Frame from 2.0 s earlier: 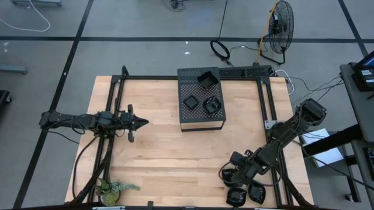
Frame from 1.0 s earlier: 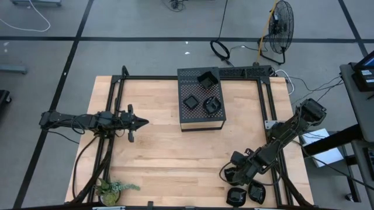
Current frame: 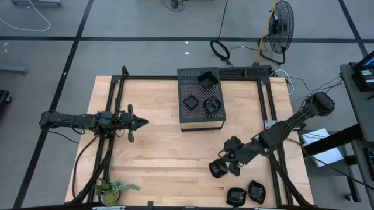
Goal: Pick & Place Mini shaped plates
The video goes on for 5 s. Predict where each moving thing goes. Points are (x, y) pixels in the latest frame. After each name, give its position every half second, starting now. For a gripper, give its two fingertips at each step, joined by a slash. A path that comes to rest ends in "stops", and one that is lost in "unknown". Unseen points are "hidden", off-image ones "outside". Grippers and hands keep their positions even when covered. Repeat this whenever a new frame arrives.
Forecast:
black leaf-shaped mini plate: (219, 169) (207, 134) (208, 105) (213, 103) stops
robot's right gripper: (221, 160)/(221, 160) (214, 126)/(214, 126) (217, 102)/(217, 102) (222, 101)/(222, 101) (223, 101)/(223, 101) (222, 100)/(223, 100) (218, 104)/(220, 101) (220, 147)/(219, 138) (257, 175)/(260, 168) (257, 188)/(259, 182) (256, 188)/(258, 183)

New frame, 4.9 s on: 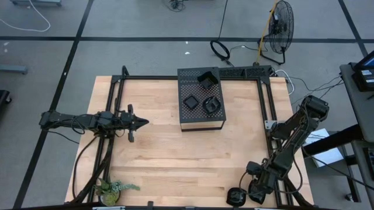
black leaf-shaped mini plate: (257, 192) (257, 192) (256, 192) (246, 178) (233, 161) (230, 155) stops
robot's right gripper: (256, 187)/(259, 182) (256, 187)/(258, 182) (257, 185)/(257, 184) (248, 173)/(248, 173) (236, 152)/(236, 152) (233, 147)/(234, 147) (226, 147)/(230, 143) (233, 148)/(237, 144) (233, 148)/(238, 144) (232, 150)/(236, 147) (233, 149)/(233, 148)

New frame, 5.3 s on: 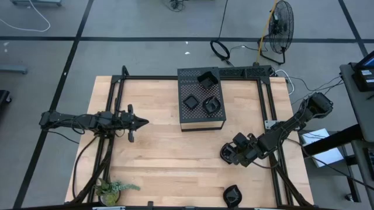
black leaf-shaped mini plate: (228, 153) (218, 158) (206, 142) (206, 114) (212, 104) (212, 104) (211, 106) stops
robot's right gripper: (233, 149)/(233, 149) (224, 154)/(224, 154) (209, 138)/(209, 138) (220, 100)/(220, 100) (221, 100)/(221, 100) (221, 99)/(221, 99) (221, 99)/(222, 98) (221, 99)/(222, 98) (214, 112)/(215, 110) (239, 185)/(231, 173) (236, 192)/(238, 183)

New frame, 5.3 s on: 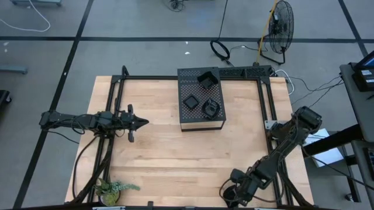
black leaf-shaped mini plate: (233, 196) (232, 194) (232, 193) (229, 188) (224, 180) (219, 171) (217, 167) (217, 167) (217, 167) (216, 169) (212, 173)
robot's right gripper: (240, 197)/(243, 190) (236, 194)/(240, 188) (237, 192)/(239, 190) (226, 176)/(226, 176) (217, 163)/(218, 161) (219, 163)/(221, 158) (223, 166)/(226, 162) (220, 166)/(223, 162) (220, 167)/(222, 163) (220, 166)/(222, 164) (215, 166)/(215, 166)

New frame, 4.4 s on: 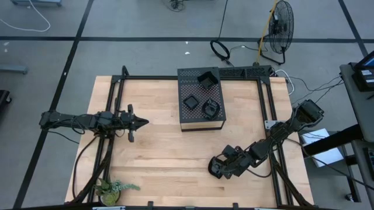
black leaf-shaped mini plate: (217, 167) (215, 173) (202, 174) (202, 131) (212, 106) stops
robot's right gripper: (220, 166)/(222, 164) (217, 166)/(217, 166) (204, 165)/(205, 165) (206, 125)/(206, 125) (222, 100)/(222, 100) (217, 102)/(218, 101) (221, 98)/(223, 97) (226, 98)/(228, 96) (235, 114)/(234, 111) (243, 129)/(241, 125) (243, 140)/(241, 135)

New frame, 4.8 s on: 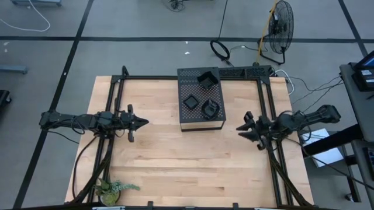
robot's right gripper: (239, 132)/(237, 129) (245, 147)/(242, 142) (242, 146)/(239, 142) stops

